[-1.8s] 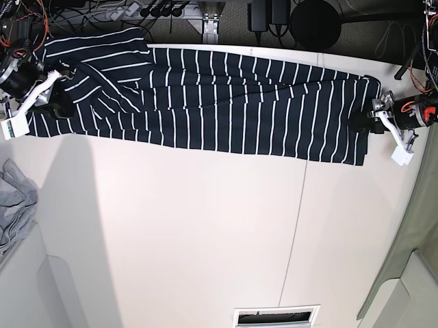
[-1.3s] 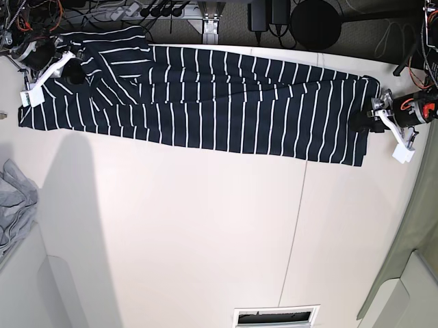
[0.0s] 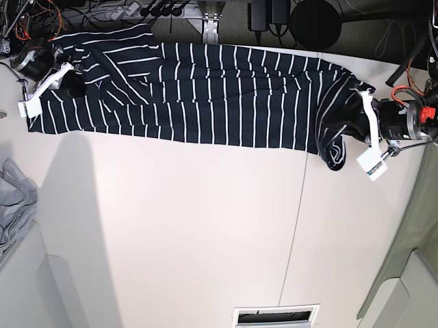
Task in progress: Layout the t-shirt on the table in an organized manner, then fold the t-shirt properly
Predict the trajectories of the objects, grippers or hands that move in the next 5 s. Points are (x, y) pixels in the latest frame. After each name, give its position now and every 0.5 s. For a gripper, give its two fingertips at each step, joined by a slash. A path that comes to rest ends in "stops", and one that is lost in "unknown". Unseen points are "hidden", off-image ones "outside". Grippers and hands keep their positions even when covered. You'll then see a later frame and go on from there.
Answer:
navy striped t-shirt: (188, 93) (169, 92) (153, 91) (153, 91) (154, 91) (162, 92) (149, 104) (164, 120) (193, 123) (197, 123) (198, 120)
robot's left gripper: (324, 124)/(323, 122) (232, 102)/(230, 100) (189, 107)/(181, 100) (171, 100)/(158, 87) (204, 118)/(192, 107) (264, 145)/(251, 138) (289, 111)/(275, 103) (239, 94)/(225, 84) (236, 93)/(223, 83) (250, 96)/(237, 87) (320, 120)/(308, 116)
robot's right gripper: (82, 100)/(82, 100) (81, 100)/(80, 100) (81, 100)/(80, 100) (44, 131)/(31, 130) (36, 106)/(21, 101) (82, 102)/(80, 102) (54, 136)/(52, 136) (103, 161)/(100, 161) (240, 126)/(223, 136) (281, 129)/(259, 151) (194, 205)/(173, 213)

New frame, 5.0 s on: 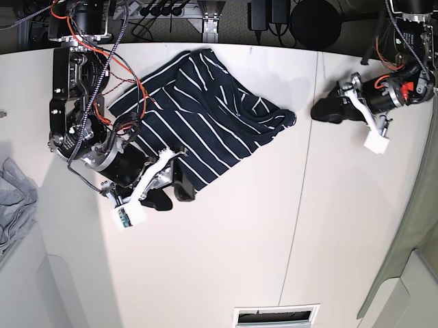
navy striped t-shirt: (198, 120) (197, 119) (199, 114) (203, 111) (203, 115) (202, 121) (202, 127) (205, 125) (209, 120) (211, 118) (216, 133)
robot's left gripper: (320, 120)/(308, 116) (257, 128)/(245, 111) (242, 89)/(230, 75) (258, 82)/(245, 69) (290, 116)/(278, 105) (211, 83)/(199, 65) (234, 108)/(222, 94) (255, 153)/(243, 138) (263, 165)/(251, 149) (255, 113)/(244, 96) (241, 130)/(227, 117)
robot's right gripper: (194, 205)/(173, 213) (168, 212)/(168, 212) (200, 191)/(200, 191) (194, 176)/(194, 176) (192, 175)/(192, 175) (192, 171)/(192, 171) (180, 166)/(180, 166) (179, 126)/(179, 126) (167, 119)/(167, 119) (146, 135)/(146, 135) (152, 119)/(152, 119)

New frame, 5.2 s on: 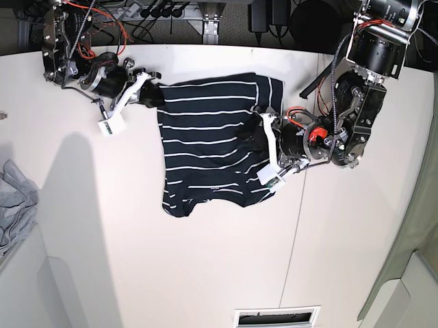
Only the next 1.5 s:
robot's left gripper: (248, 147)/(235, 134) (260, 163)/(247, 148) (287, 96)/(277, 77) (301, 4)/outside
robot's right gripper: (163, 107)/(163, 107) (151, 115)/(151, 115) (126, 87)/(126, 87) (130, 5)/(130, 5)

